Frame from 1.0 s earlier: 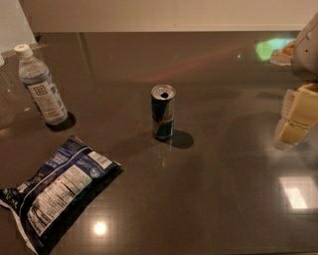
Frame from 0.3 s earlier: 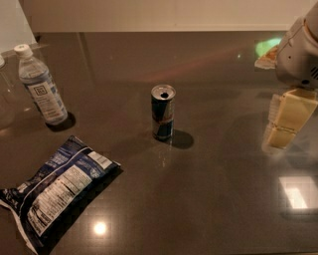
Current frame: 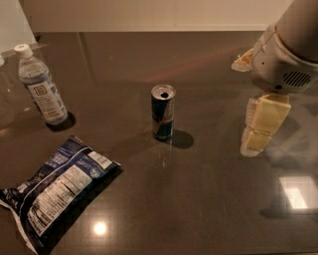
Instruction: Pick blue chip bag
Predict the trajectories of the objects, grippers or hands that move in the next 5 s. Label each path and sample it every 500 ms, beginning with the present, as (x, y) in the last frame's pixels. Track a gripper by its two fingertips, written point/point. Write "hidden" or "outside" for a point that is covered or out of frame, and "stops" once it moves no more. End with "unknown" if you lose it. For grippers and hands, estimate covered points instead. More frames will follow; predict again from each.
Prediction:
blue chip bag: (57, 190) (57, 190) (57, 190) (57, 190) (57, 190) (57, 190) (57, 191) (56, 193) (55, 190) (59, 169) (64, 142)
robot gripper with yellow fingers: (248, 154)/(234, 68) (212, 151)/(194, 65) (175, 147)/(150, 63) (147, 162)/(114, 84) (127, 182)/(91, 109) (111, 195)/(77, 132) (97, 196)/(72, 149) (84, 196)/(66, 166) (75, 190)/(65, 174) (81, 166)/(69, 150) (88, 138)/(75, 121)

